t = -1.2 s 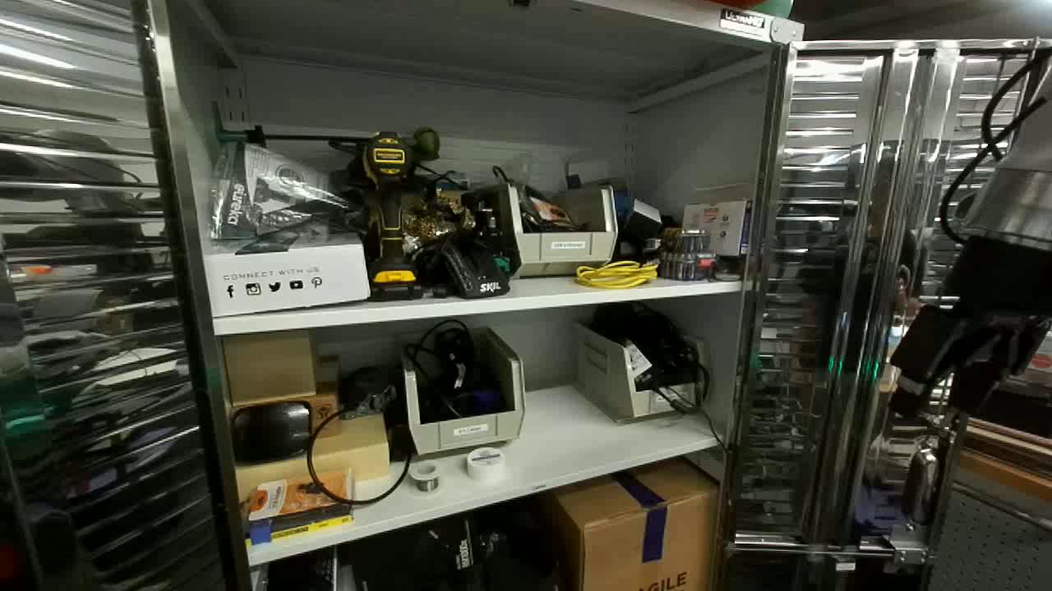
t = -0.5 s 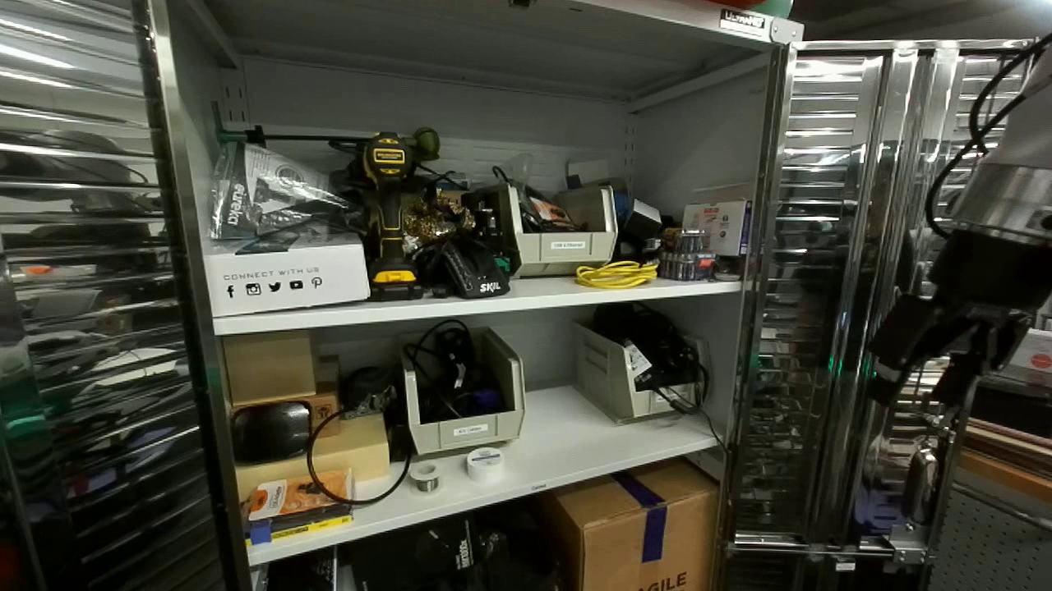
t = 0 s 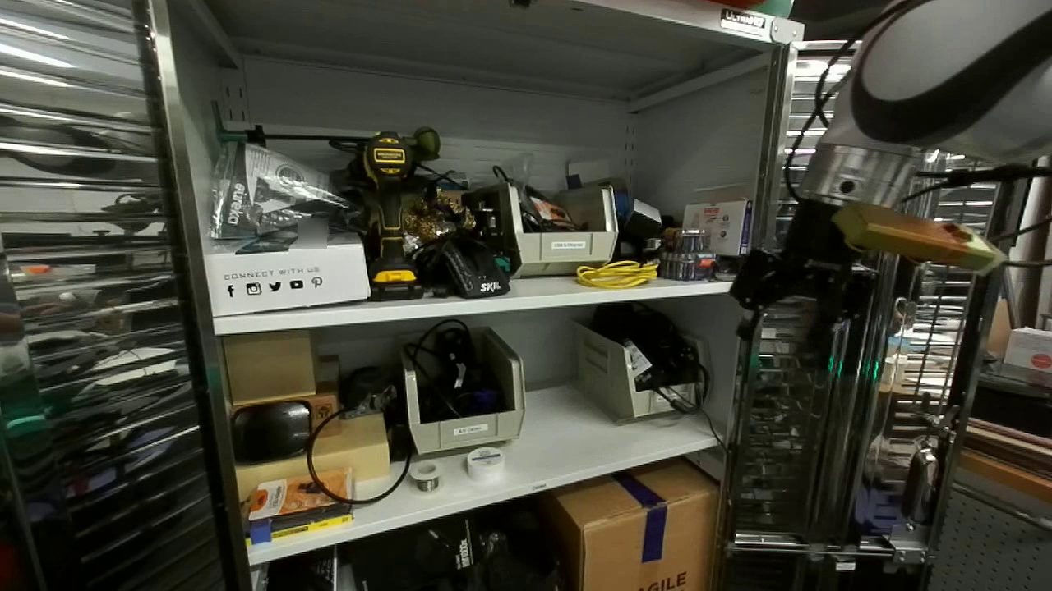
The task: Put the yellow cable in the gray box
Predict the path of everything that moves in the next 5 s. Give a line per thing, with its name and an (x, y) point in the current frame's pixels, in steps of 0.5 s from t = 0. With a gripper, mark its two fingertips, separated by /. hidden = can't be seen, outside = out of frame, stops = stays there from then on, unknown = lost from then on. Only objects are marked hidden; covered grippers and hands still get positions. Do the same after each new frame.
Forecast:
yellow coiled cable: (616, 274) (616, 274) (616, 274) (616, 274) (616, 274) (616, 274) (618, 276) (616, 280) (620, 262) (617, 219) (597, 207)
gripper: (808, 347)/(744, 340) (744, 284)/(685, 270) (706, 259)/(655, 244) (671, 271)/(622, 260) (678, 280)/(629, 274) (671, 289)/(634, 285) (656, 286)/(647, 286) (657, 287)/(650, 287) (662, 265)/(655, 264) (661, 227)/(655, 225) (629, 201)/(624, 199)

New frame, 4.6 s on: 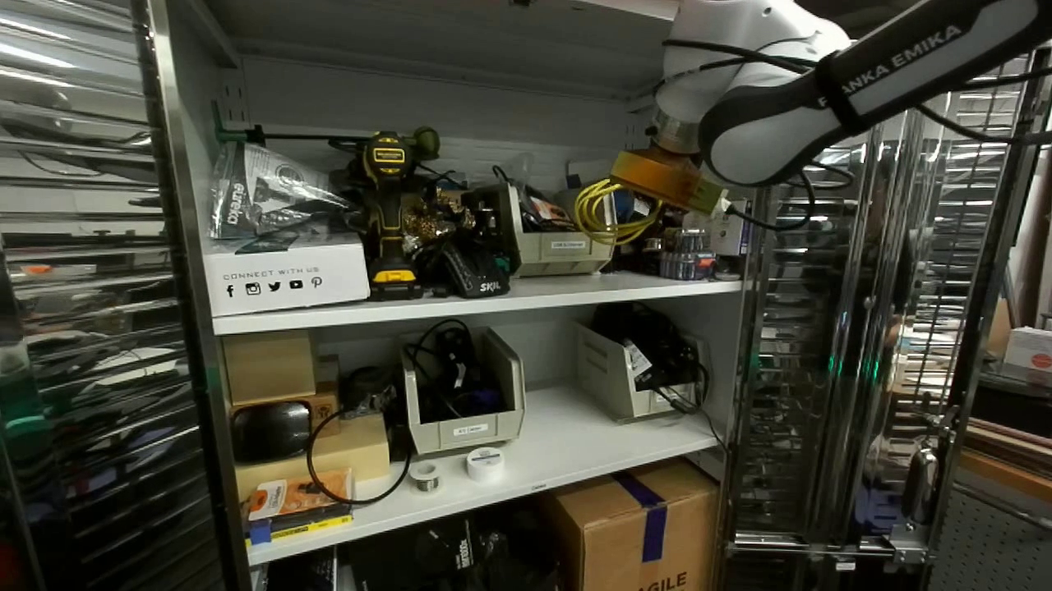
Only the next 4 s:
yellow coiled cable: (616, 210) (592, 206) (568, 203) (552, 201) stops
gripper: (657, 219)/(651, 217) (619, 199)/(613, 196) (582, 199)/(578, 197) (579, 200)/(557, 191) (581, 208)/(539, 194) (587, 195)/(541, 186) (613, 211)/(566, 210) (655, 261)/(606, 268) (729, 301)/(678, 315)

